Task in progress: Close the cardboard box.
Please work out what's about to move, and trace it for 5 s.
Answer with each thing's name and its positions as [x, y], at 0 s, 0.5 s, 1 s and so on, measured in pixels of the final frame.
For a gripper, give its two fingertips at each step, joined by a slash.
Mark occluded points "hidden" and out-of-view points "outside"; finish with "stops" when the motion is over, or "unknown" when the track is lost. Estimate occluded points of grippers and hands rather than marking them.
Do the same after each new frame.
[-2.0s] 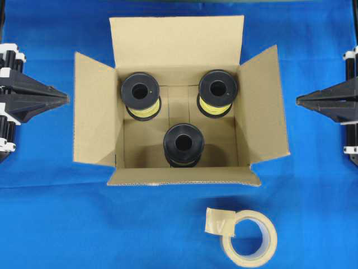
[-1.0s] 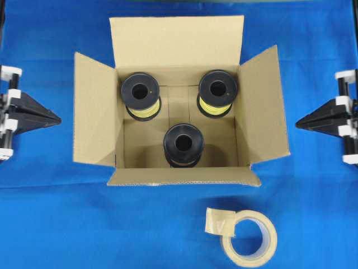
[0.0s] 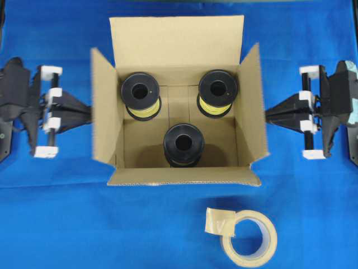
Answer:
cardboard box: [181, 105] [181, 103] [181, 103] [181, 103] [181, 101] [181, 101] [181, 101] [181, 101] [181, 101] [181, 99] [181, 97]
robot's left gripper: [99, 116]/[99, 119] [144, 108]/[144, 110] [159, 113]/[159, 115] [176, 92]/[176, 94] [194, 58]/[195, 61] [200, 61]/[201, 64] [199, 64]/[200, 67] stops
robot's right gripper: [261, 120]/[261, 115] [227, 114]/[228, 110] [211, 118]/[211, 114] [210, 118]/[210, 114] [210, 118]/[210, 114] [210, 118]/[210, 114] [221, 120]/[222, 116] [256, 181]/[254, 176] [246, 218]/[244, 213] [243, 193]/[241, 188] [237, 136]/[237, 131]

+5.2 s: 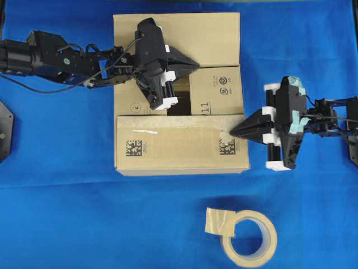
cardboard box: [181, 96] [181, 96] [181, 96] [181, 96] [181, 96] [181, 106] [181, 116] [181, 120] stops
robot's left gripper: [198, 67]/[198, 69] [197, 64]/[198, 66] [189, 17]/[190, 20] outside [163, 0]/[164, 2] [167, 18]/[168, 21] [157, 77]/[157, 80] [150, 106]/[150, 108] [150, 106]/[150, 108] [152, 105]/[152, 107] [145, 104]/[145, 106]
robot's right gripper: [234, 136]/[234, 132] [231, 137]/[232, 132] [231, 137]/[231, 133] [230, 136]/[230, 132] [230, 136]/[230, 132] [230, 134]/[230, 130] [231, 131]/[231, 127] [231, 126]/[231, 122] [233, 111]/[234, 107] stops

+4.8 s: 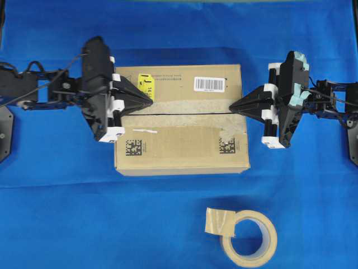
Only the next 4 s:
robot's left gripper: [150, 102]/[151, 104] [132, 112]/[132, 115] [132, 119]/[132, 121] stops
robot's right gripper: [234, 110]/[234, 106] [233, 109]/[234, 105] [233, 109]/[234, 105] [233, 110]/[234, 106] [232, 112]/[233, 109] [232, 118]/[232, 114] stops

